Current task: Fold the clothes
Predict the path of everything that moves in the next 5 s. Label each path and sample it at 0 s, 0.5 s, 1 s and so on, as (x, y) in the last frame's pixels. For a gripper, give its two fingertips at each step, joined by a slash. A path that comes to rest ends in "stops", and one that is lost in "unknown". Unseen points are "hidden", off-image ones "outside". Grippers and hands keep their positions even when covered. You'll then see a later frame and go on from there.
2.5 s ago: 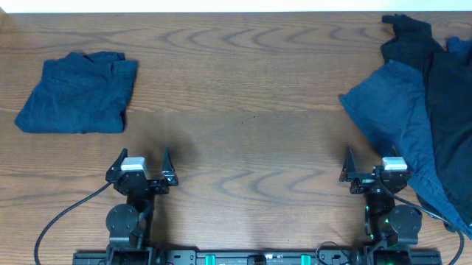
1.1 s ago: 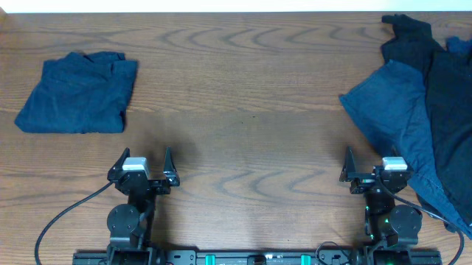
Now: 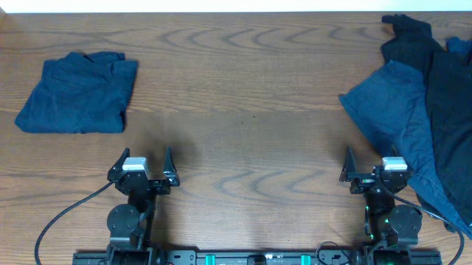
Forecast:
dark shorts with white waistband lining: (453, 129) (453, 129) (453, 129) (453, 129) (453, 129) (453, 129) (453, 126) (453, 121) (443, 106) (401, 91) (361, 97)
robot's left gripper: (130, 150)/(168, 149) (130, 150)/(168, 149) (130, 151)/(168, 149) (126, 157)/(165, 153) (125, 162)/(165, 158) (128, 161)/(168, 157) stops
robot's right gripper: (348, 147)/(390, 146) (348, 147)/(390, 146) (348, 147)/(390, 146) (356, 146)/(398, 148) (357, 124)/(400, 126) (405, 124)/(437, 134) (434, 151)/(458, 164) (451, 160)/(451, 160) (441, 101)/(441, 101) (306, 95)/(306, 95) (263, 86)/(290, 75)

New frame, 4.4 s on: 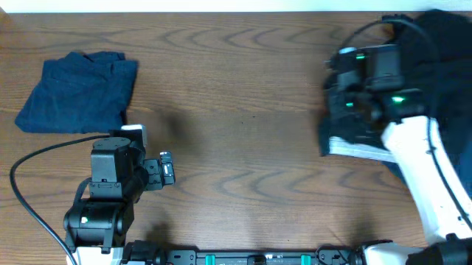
dark shorts with white waistband lining: (409, 90) (369, 96) (361, 97) (361, 97) (361, 97) (361, 97) (348, 106) (320, 106) (297, 106) stops
crumpled black garment: (410, 44) (403, 45) (401, 45) (401, 45) (401, 45) (401, 45) (398, 47) (396, 50) stops
robot's left gripper: (129, 160)/(168, 157) (129, 160)/(168, 156) (139, 144)/(177, 140) (193, 145)/(223, 138) (238, 146)/(264, 145) (261, 140)/(278, 142) (234, 149)/(235, 149) (153, 131)/(180, 116) (203, 128)/(221, 118) (217, 123)/(232, 109) (224, 124)/(237, 110)
robot's right gripper: (324, 94)/(324, 94) (257, 91)/(273, 82) (375, 101)/(409, 113) (417, 123)/(449, 145) (415, 125)/(447, 148) stops

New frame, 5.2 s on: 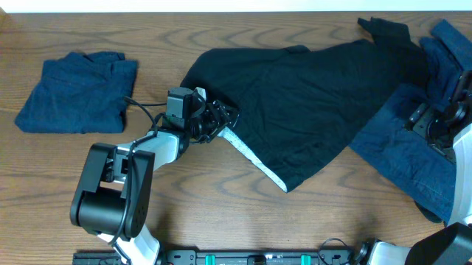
dark shorts with white waistband lining: (297, 105) (297, 105) (297, 105) (271, 116) (270, 116) (269, 117) (259, 123) (241, 132) (227, 140) stops
crumpled black garment: (395, 52) (395, 52) (395, 52) (395, 52) (395, 52) (395, 52) (396, 59) (399, 71) (402, 81) stops
robot's left gripper: (224, 123)/(237, 110) (222, 120)/(235, 108) (224, 125)/(224, 124) (198, 150)/(199, 149) (182, 150)/(189, 145) (215, 135)/(224, 133) (247, 158)/(256, 156) (210, 182)/(219, 175) (174, 159)/(183, 150) (177, 162)/(187, 154) (177, 162)/(187, 154)
robot's right gripper: (414, 125)/(446, 148) (413, 125)/(446, 148) (412, 126)/(444, 148) (412, 126)/(444, 148) (413, 128)/(442, 147) (410, 140)/(410, 140) (383, 143)/(383, 143) (426, 150)/(428, 151) (443, 153)/(447, 159) (401, 111)/(401, 111) (403, 110)/(403, 110)

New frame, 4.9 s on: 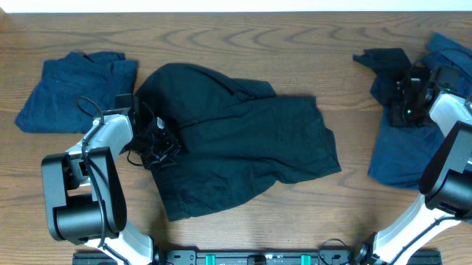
dark shorts with white waistband lining: (227, 140) (227, 140) (227, 140) (226, 143) (226, 144) (230, 155) (228, 159) (226, 159) (226, 159) (232, 151) (233, 158)
loose blue garment: (428, 127) (437, 129) stops
crumpled black garment: (399, 80) (417, 71) (423, 74) (423, 71) stops
robot's left gripper: (177, 162)/(187, 154) (177, 162)/(187, 153) (176, 162)/(187, 154) (171, 174)/(183, 165) (170, 174)/(182, 166) (166, 176)/(179, 168) (162, 178)/(175, 171) stops
robot's right gripper: (398, 117)/(398, 117) (434, 103)/(438, 104) (442, 89)/(453, 97) (352, 82)/(368, 86) (302, 107)/(319, 104) (332, 143)/(332, 143) (338, 128)/(349, 128) (294, 110)/(309, 107) (272, 111)/(281, 108) (303, 63)/(303, 63) (322, 60)/(340, 59)

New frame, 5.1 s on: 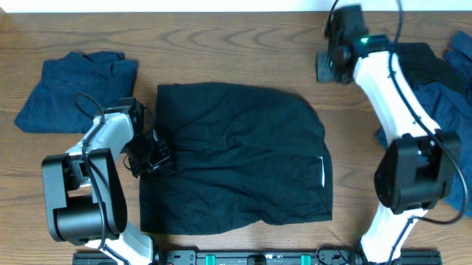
dark shorts with white waistband lining: (232, 160) (232, 160) (232, 160) (232, 160) (232, 160) (240, 155) (236, 155) (234, 155) (234, 156) (238, 160) (245, 166)
robot's left gripper: (160, 178)/(173, 171) (160, 178)/(173, 171) (140, 142)/(162, 131) (156, 109)/(178, 101) (167, 117)/(187, 110) (164, 117)/(185, 109) (152, 119)/(173, 109) (142, 131)/(162, 118) (141, 135)/(161, 122) (145, 144)/(166, 132) (145, 145)/(166, 133)
robot's right gripper: (320, 78)/(337, 77) (302, 111)/(317, 109) (317, 102)/(338, 98) (314, 120)/(331, 110) (309, 121)/(309, 121) (343, 40)/(353, 37) (321, 99)/(331, 98) (293, 114)/(306, 113) (297, 115)/(297, 115) (336, 118)/(336, 118) (332, 79)/(343, 80)

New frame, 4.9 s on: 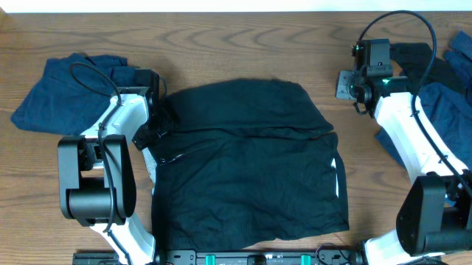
dark shorts with white waistband lining: (245, 166) (245, 166) (245, 166) (246, 162) (247, 162) (246, 163) (248, 162) (250, 159) (255, 154) (261, 148) (265, 144)
robot's left gripper: (145, 145)/(166, 133) (145, 145)/(166, 133) (145, 145)/(166, 133) (146, 145)/(167, 133) (148, 146)/(170, 134) (147, 140)/(169, 128) (147, 123)/(168, 110) (152, 132)/(174, 119) (153, 99)/(174, 87) (154, 133)/(184, 121) (146, 187)/(178, 170)
robot's right gripper: (344, 81)/(352, 82) (294, 84)/(312, 83) (289, 91)/(289, 91) (312, 75)/(312, 75) (317, 74)/(322, 74) (317, 86)/(324, 85) (287, 83)/(289, 83) (284, 87)/(292, 86) (310, 75)/(321, 77) (320, 65)/(351, 71) (342, 82)/(380, 88)

